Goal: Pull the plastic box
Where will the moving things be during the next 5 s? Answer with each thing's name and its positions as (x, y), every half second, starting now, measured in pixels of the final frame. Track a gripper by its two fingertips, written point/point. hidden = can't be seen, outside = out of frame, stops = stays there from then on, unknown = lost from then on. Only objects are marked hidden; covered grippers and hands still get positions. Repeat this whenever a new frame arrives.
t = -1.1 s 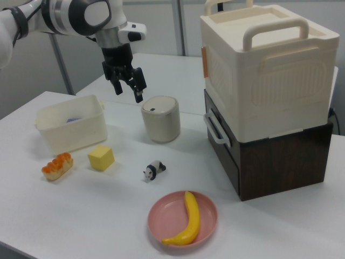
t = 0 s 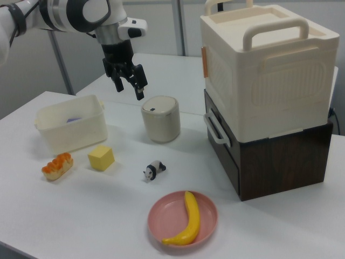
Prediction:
gripper: (141, 98)/(122, 91) (141, 98)/(122, 91) (139, 100)/(120, 93) (137, 101)/(119, 94) (136, 103)/(117, 96) (125, 102)/(105, 96) (108, 94)/(88, 90) (98, 95)/(77, 91) (89, 94)/(66, 96) (80, 100)/(57, 104) (82, 105)/(59, 110)

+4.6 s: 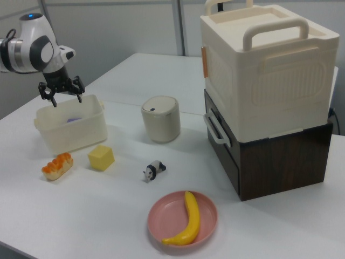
white plastic box: (72, 125) (72, 125) (72, 125) (72, 125) (72, 125) (73, 126) (76, 129) (80, 131) (82, 133) stops
purple block: (75, 127) (75, 127) (75, 127) (75, 127) (75, 127) (76, 127) (79, 130) (82, 133) (85, 134) stops
gripper: (80, 101)/(57, 105) (82, 106)/(59, 111) (84, 111)/(63, 118) (84, 119)/(63, 127) (88, 121)/(66, 129) (96, 124)/(75, 134) (103, 124)/(83, 134) (111, 122)/(90, 133) (112, 123)/(91, 133) (104, 109)/(81, 119) (97, 95)/(72, 101)

